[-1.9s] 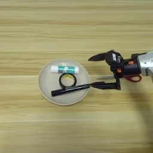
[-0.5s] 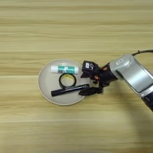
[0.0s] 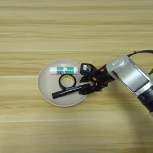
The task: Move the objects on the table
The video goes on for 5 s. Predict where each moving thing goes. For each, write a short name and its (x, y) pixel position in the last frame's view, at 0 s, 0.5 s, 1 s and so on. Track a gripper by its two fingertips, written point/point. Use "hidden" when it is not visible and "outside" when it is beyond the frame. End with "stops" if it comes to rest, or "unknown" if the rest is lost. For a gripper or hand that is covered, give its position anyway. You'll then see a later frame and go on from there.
black marker: (71, 91) (70, 88) (68, 84) (71, 66) (77, 54) (87, 52) (97, 50) (99, 55) (102, 60) (104, 63) (104, 64)
black tape roll: (67, 82) (67, 78) stops
green and white glue stick: (64, 71) (63, 67) (64, 66) stops
black robot gripper: (80, 82)/(78, 93) (80, 86)/(80, 92) (79, 83)/(78, 90) (82, 67)/(81, 73) (88, 58)/(86, 63) (97, 56)/(95, 61) (107, 55)/(104, 60) (109, 59)/(107, 64) (112, 64)/(109, 68) (113, 65)/(110, 71) (114, 65)/(109, 72)

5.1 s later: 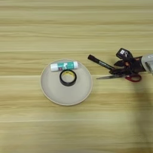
black robot gripper: (114, 65)/(109, 72) (114, 61)/(106, 72) (110, 54)/(101, 68) (102, 51)/(93, 67) (93, 47)/(84, 63) (85, 42)/(75, 59) (82, 48)/(75, 66) (82, 54)/(76, 73) (81, 58)/(76, 78) (81, 64)/(77, 84) (80, 67)/(77, 87)

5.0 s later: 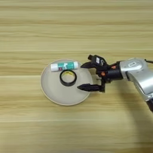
black robot gripper: (80, 67)/(77, 87) (76, 68)/(72, 89) (74, 70)/(70, 90) (71, 69)/(68, 90) (70, 70)/(66, 91) (68, 70)/(65, 91) (68, 69)/(64, 90) (67, 69)/(64, 90) (66, 70)/(64, 88) (66, 73)/(64, 85) (66, 77)/(64, 84)

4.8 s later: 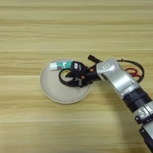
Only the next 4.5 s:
black tape roll: (67, 77) (68, 76) (69, 74) (69, 67) (71, 64) (83, 60) (97, 57) (100, 59) (100, 63) (100, 66)
green and white glue stick: (63, 65) (64, 65) (64, 64) (66, 72) (70, 81) (71, 84) (72, 87) stops
round beige plate: (65, 81) (66, 80) (67, 78) stops
black robot gripper: (65, 76)/(64, 84) (66, 77)/(65, 83) (67, 77)/(66, 81) (67, 70)/(67, 75) (69, 66)/(69, 71) (81, 63)/(80, 67) (95, 59)/(94, 63) (98, 62)/(96, 66) (98, 66)/(96, 71) (99, 69)/(96, 75)

